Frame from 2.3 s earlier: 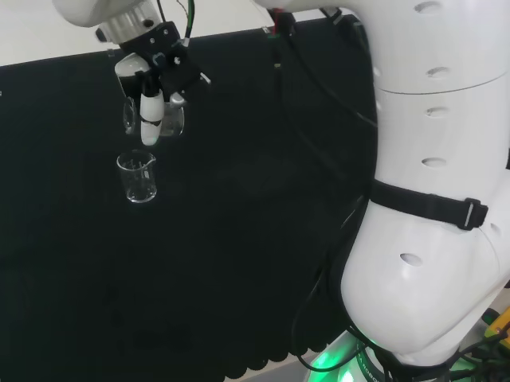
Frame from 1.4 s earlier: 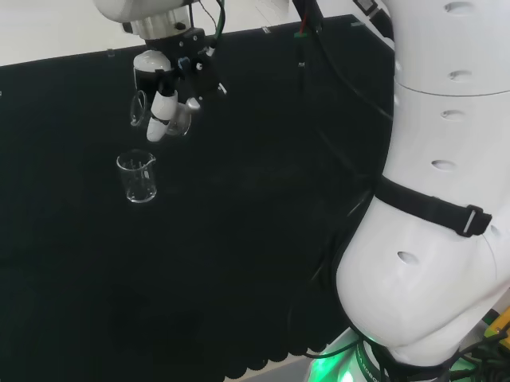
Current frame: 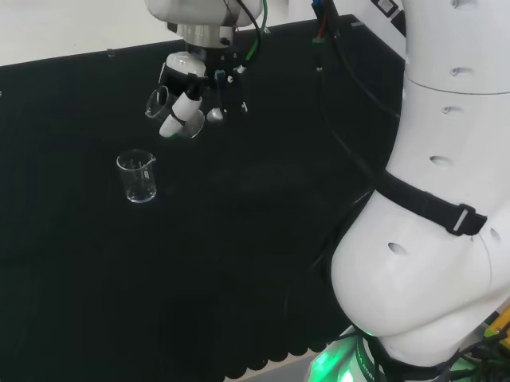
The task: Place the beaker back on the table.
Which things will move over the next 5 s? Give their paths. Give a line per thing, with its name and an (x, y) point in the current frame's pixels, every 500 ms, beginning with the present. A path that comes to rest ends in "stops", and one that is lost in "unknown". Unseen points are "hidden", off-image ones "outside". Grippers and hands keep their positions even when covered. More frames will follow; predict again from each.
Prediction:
clear glass beaker: (175, 113) (181, 120) (184, 126) (184, 132) (186, 137) (186, 141) (185, 144) (183, 146) (184, 148) (187, 150) (189, 153)
robot's hand: (159, 111) (166, 115) (168, 121) (168, 126) (170, 131) (173, 134) (171, 138) (167, 139) (168, 139) (171, 142) (174, 143)

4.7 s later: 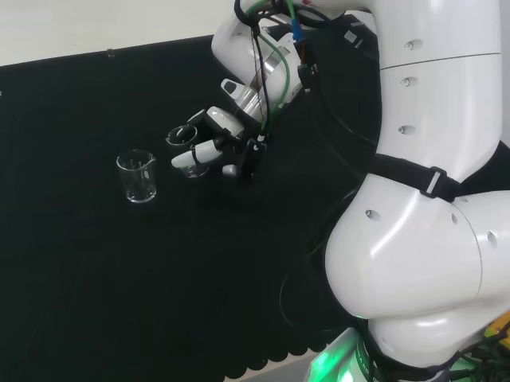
robot's hand: (172, 143) (173, 145) (173, 147) (175, 150) (177, 152) (179, 153) (179, 154) (182, 148) (185, 151) (181, 152) (177, 152)

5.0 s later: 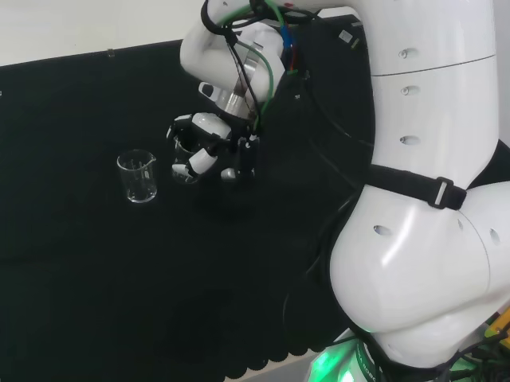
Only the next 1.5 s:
robot's hand: (177, 152) (168, 150) (165, 146) (173, 137)

